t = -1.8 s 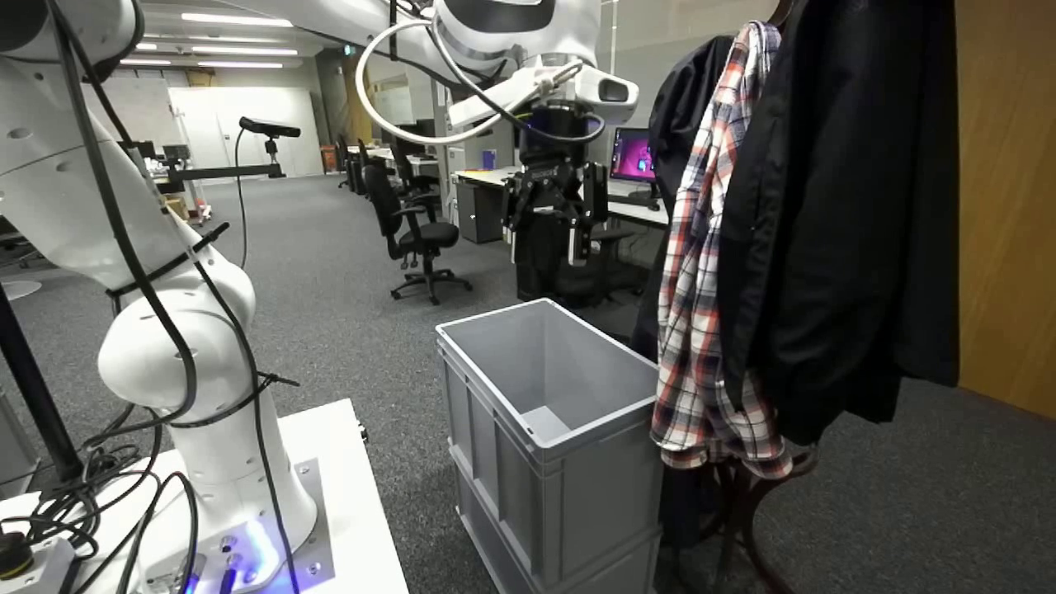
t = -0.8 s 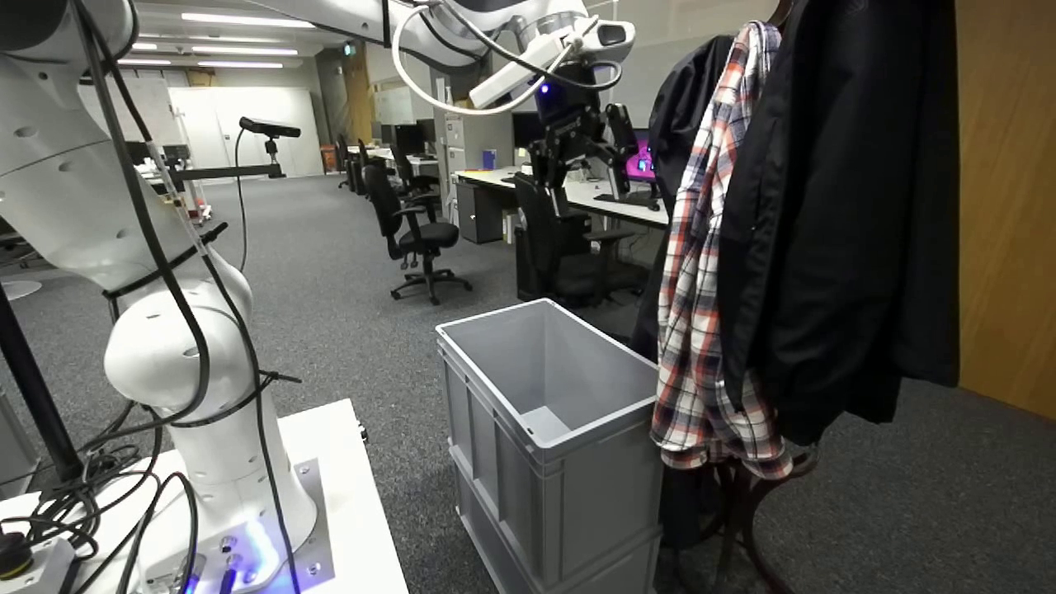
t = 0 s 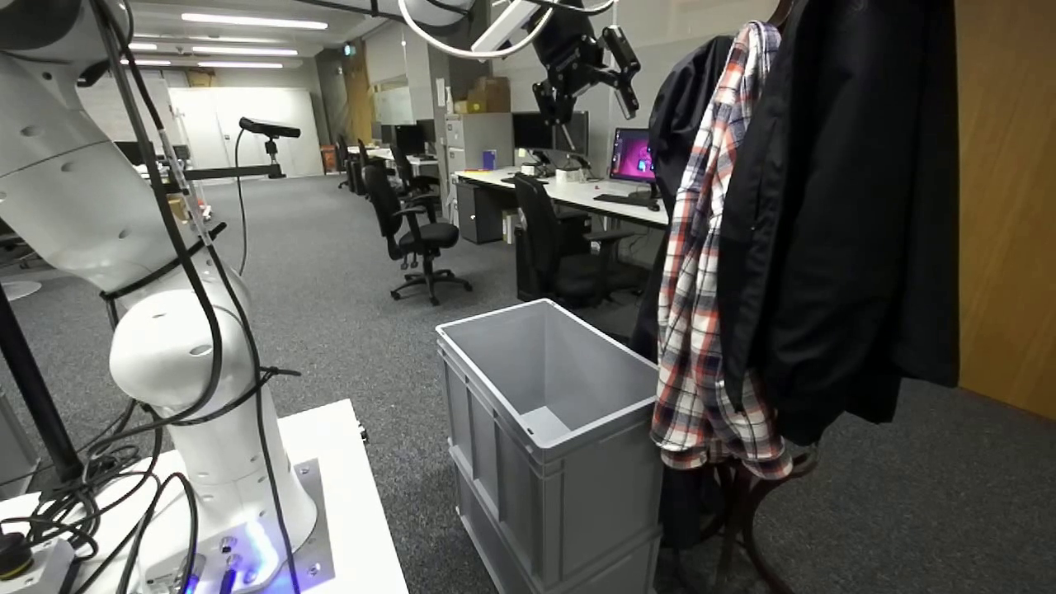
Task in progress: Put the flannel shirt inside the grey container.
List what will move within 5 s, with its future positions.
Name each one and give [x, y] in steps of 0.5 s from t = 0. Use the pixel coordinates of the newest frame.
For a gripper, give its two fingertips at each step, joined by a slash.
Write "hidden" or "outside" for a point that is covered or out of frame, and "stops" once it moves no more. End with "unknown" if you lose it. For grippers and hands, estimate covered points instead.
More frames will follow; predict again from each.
gripper: [633, 118]/[583, 147] [644, 70]/[593, 107] [648, 71]/[597, 107] [654, 68]/[606, 104] [669, 54]/[624, 90] [689, 16]/[643, 58] outside/[666, 39] outside/[681, 31] [730, 6]/[689, 38] [732, 18]/[691, 48] [739, 18]/[697, 46]

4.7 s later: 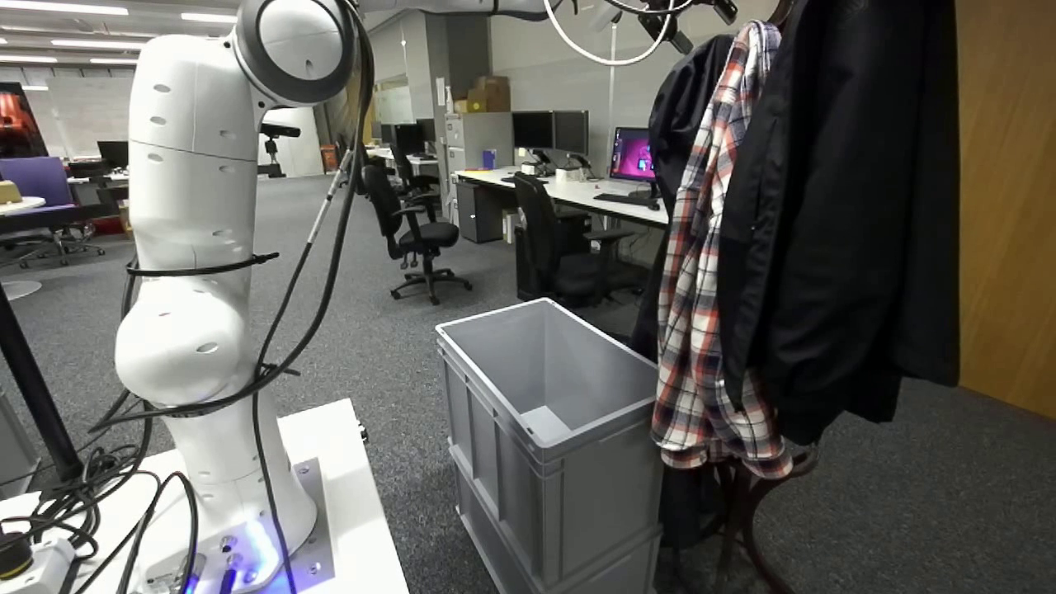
plaid flannel shirt: [714, 277] [714, 277] [714, 277] [714, 277] [714, 277] [714, 277] [714, 277] [714, 277] [709, 271] [698, 256] [691, 231]
gripper: [734, 19]/[693, 49] [739, 21]/[698, 49] [745, 33]/[703, 57] [750, 37]/[709, 60] [748, 51]/[706, 71] [747, 56]/[709, 75] [739, 67]/[725, 74] [735, 69]/[732, 70] [735, 53]/[732, 55] [729, 12]/[727, 14] outside

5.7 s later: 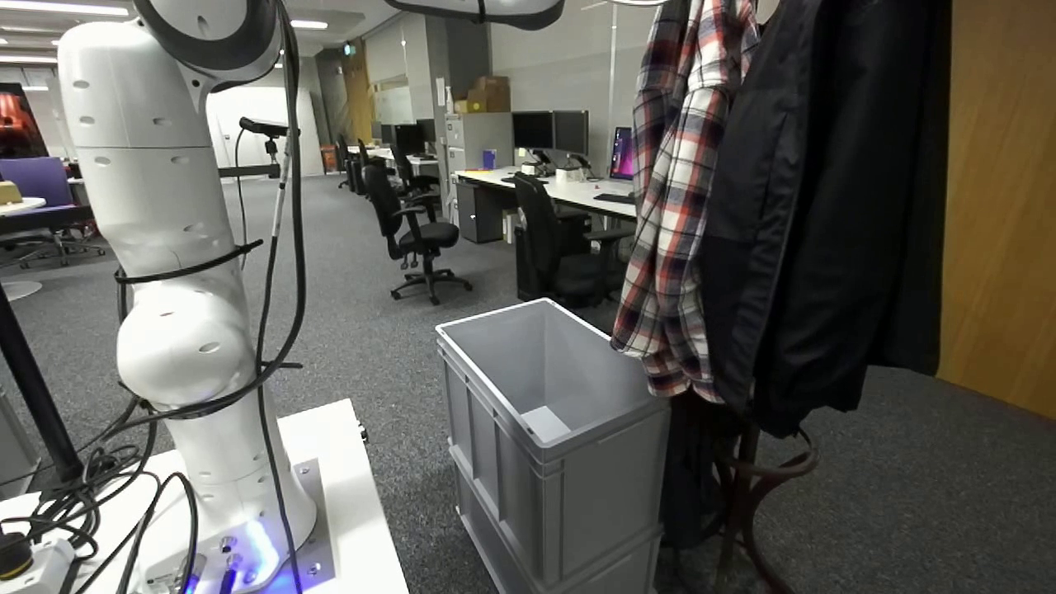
plaid flannel shirt: [680, 195] [668, 195] [656, 201] [639, 209] [620, 215] [581, 221] [546, 204] [542, 200] [532, 213] [539, 206] [552, 224]
gripper: outside outside outside outside outside outside outside outside outside [543, 2]/[541, 4] [555, 20]/[554, 23]

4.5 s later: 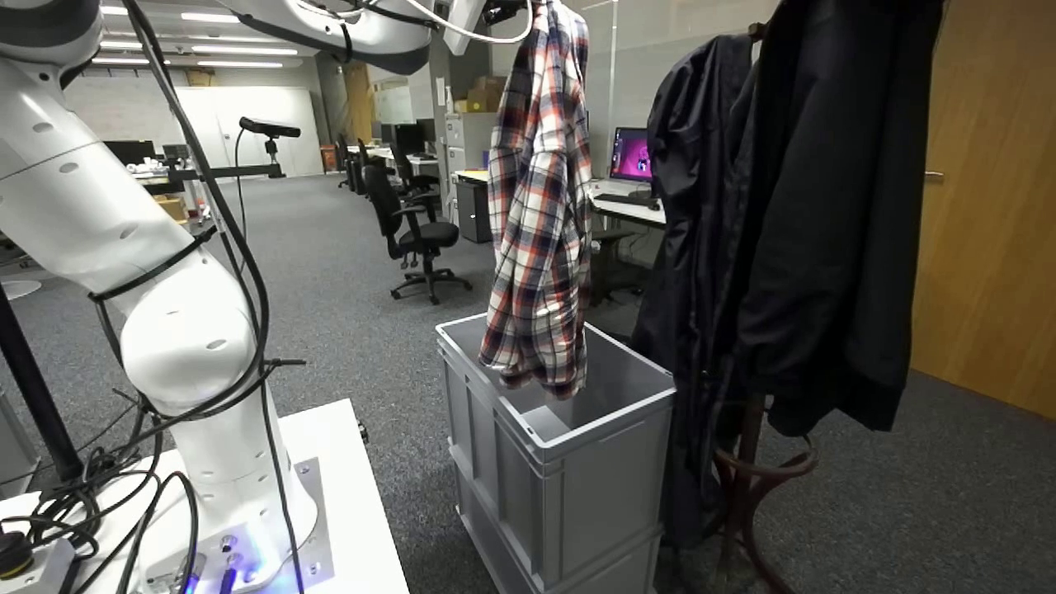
plaid flannel shirt: [538, 205] [551, 223] [565, 249] [571, 278] [564, 299] [560, 314] [557, 327] [554, 341] [550, 356] [551, 367] [555, 375]
gripper: outside/[541, 3] [554, 20]/[553, 22] [575, 45]/[573, 47] [580, 91]/[579, 94] [570, 129]/[568, 131] [569, 130]/[567, 131] [564, 169]/[562, 170] [551, 214]/[549, 215] [551, 242]/[549, 243] [553, 267]/[550, 267] [564, 288]/[561, 289]

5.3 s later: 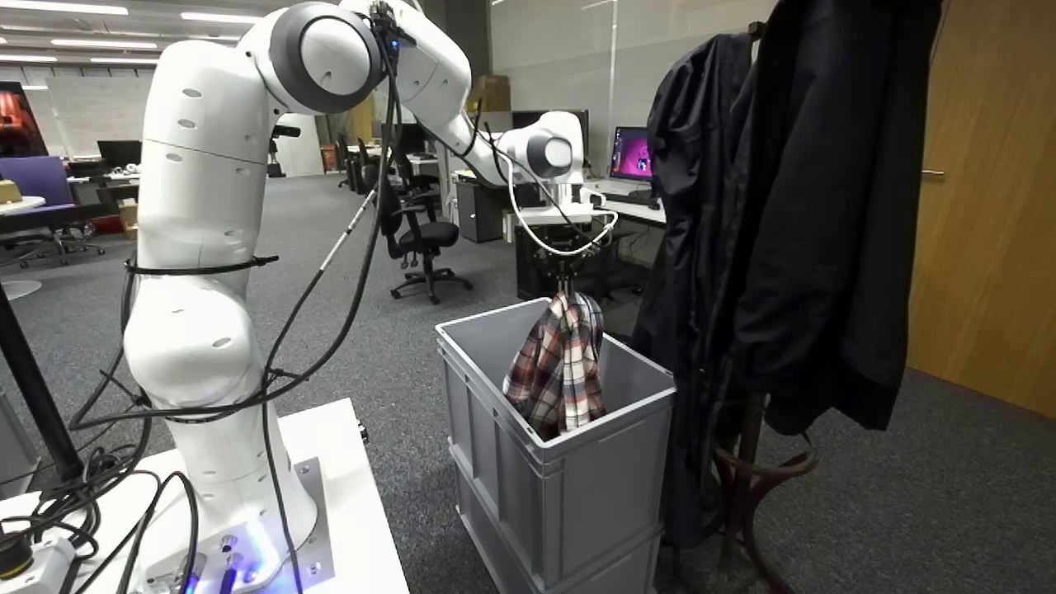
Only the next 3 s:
plaid flannel shirt: [558, 381] [564, 418] [558, 432] stops
gripper: [566, 298]/[563, 298] [583, 282]/[557, 283] [591, 254]/[551, 257] [591, 205]/[551, 214] [594, 167]/[555, 182] [582, 143]/[542, 159] [561, 135]/[520, 147]

